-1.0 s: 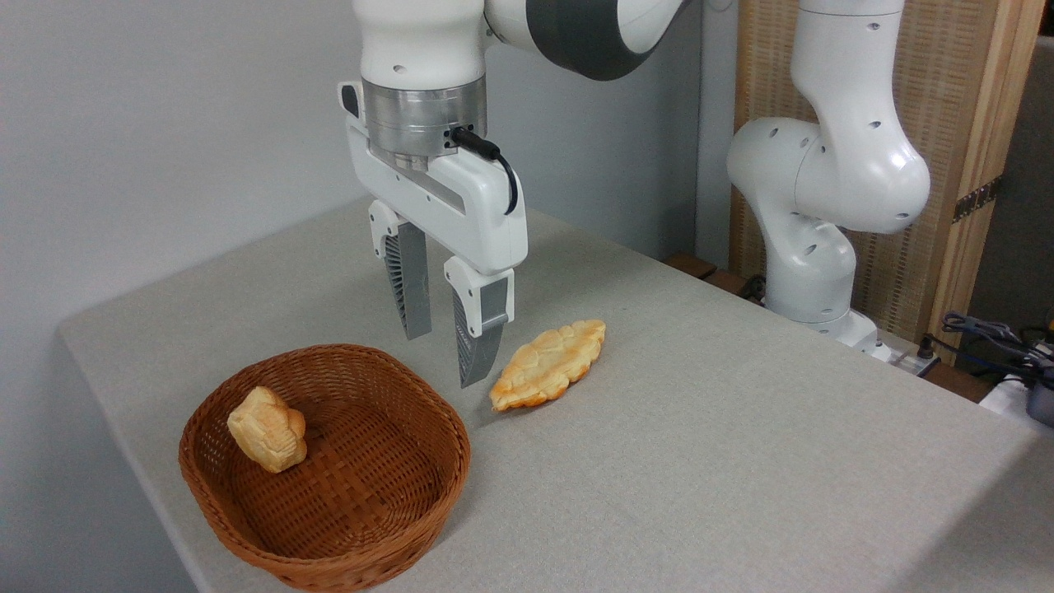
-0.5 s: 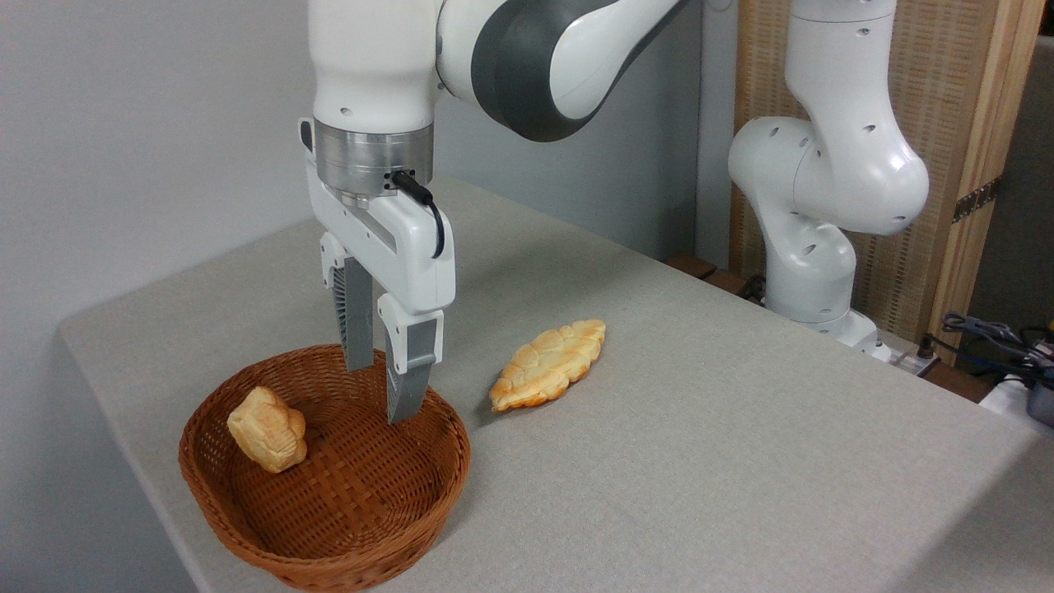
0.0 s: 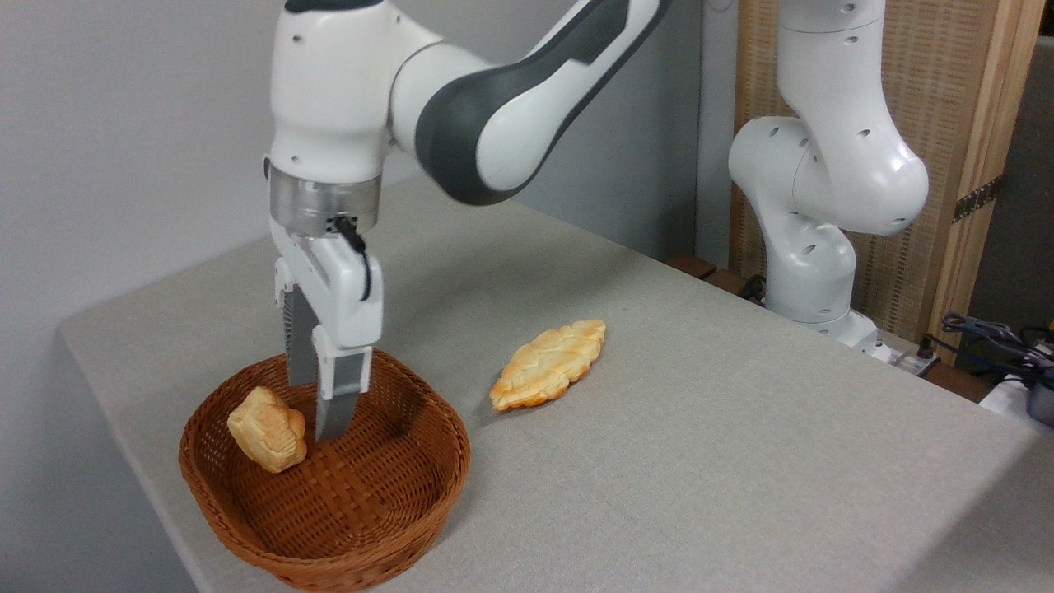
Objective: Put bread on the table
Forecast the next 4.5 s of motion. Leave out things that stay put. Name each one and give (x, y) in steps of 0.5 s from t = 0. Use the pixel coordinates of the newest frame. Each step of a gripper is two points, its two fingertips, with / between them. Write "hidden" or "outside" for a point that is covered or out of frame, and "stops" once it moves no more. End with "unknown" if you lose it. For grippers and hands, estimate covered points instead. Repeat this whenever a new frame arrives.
small puffy bread roll: (267, 430) (267, 430) (261, 427) (258, 429) (254, 430) (321, 367) (453, 323) (474, 324) (435, 352) (425, 344)
robot gripper: (301, 384)/(329, 440) (283, 390)/(285, 443) (271, 405)/(271, 458) (269, 413)/(272, 455) (263, 415)/(265, 437) (326, 349)/(341, 369) (453, 310)/(468, 326) (473, 313)/(486, 329) (474, 323)/(507, 361) (423, 323)/(473, 369)

